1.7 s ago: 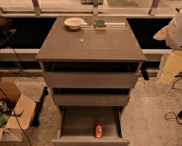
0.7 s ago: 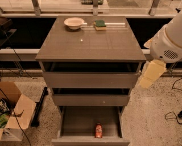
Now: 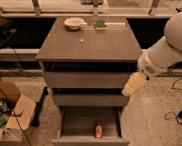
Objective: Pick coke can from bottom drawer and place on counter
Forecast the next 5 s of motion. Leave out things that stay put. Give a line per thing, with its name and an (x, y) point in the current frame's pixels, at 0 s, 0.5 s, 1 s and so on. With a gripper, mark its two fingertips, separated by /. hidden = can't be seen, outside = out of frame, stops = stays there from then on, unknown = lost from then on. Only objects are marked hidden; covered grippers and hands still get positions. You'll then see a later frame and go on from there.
robot gripper with yellow fingers: (124, 94)/(138, 61) (116, 99)/(132, 71) (108, 104)/(126, 80) (100, 109)/(121, 90) (98, 115)/(120, 102) (98, 118)/(119, 106) (96, 117)/(118, 109) (94, 116)/(116, 112) (94, 116)/(115, 115) (94, 118)/(116, 121) (94, 118)/(115, 123)

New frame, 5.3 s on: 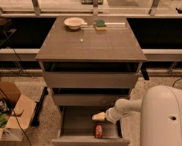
red coke can: (98, 131) (98, 131) (98, 131) (98, 131) (98, 131) (98, 131) (98, 131) (99, 130) (99, 130) (101, 125) (102, 121)
robot gripper with yellow fingers: (93, 118)/(115, 123) (91, 119)/(112, 125) (90, 120)/(111, 127) (90, 122)/(109, 130) (90, 124)/(108, 132) (91, 126)/(108, 135) (92, 130)/(104, 135) (94, 130)/(103, 134) (95, 128)/(103, 132) (96, 125)/(103, 126) (98, 121)/(103, 121)

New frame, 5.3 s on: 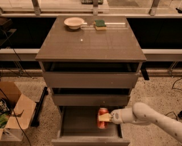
red coke can: (103, 118) (106, 112) (110, 106) (112, 99) (109, 86) (105, 69) (101, 56) (97, 46) (96, 42) (96, 39) (97, 38)
robot gripper with yellow fingers: (99, 118)/(103, 117) (102, 113)/(106, 110) (105, 108)/(109, 104) (107, 102)/(111, 96) (104, 91)/(108, 83) (100, 74)/(104, 65) (96, 62)/(100, 53) (92, 52)/(96, 42) (91, 48)/(96, 39) (91, 44)/(96, 36) (91, 43)/(96, 35)

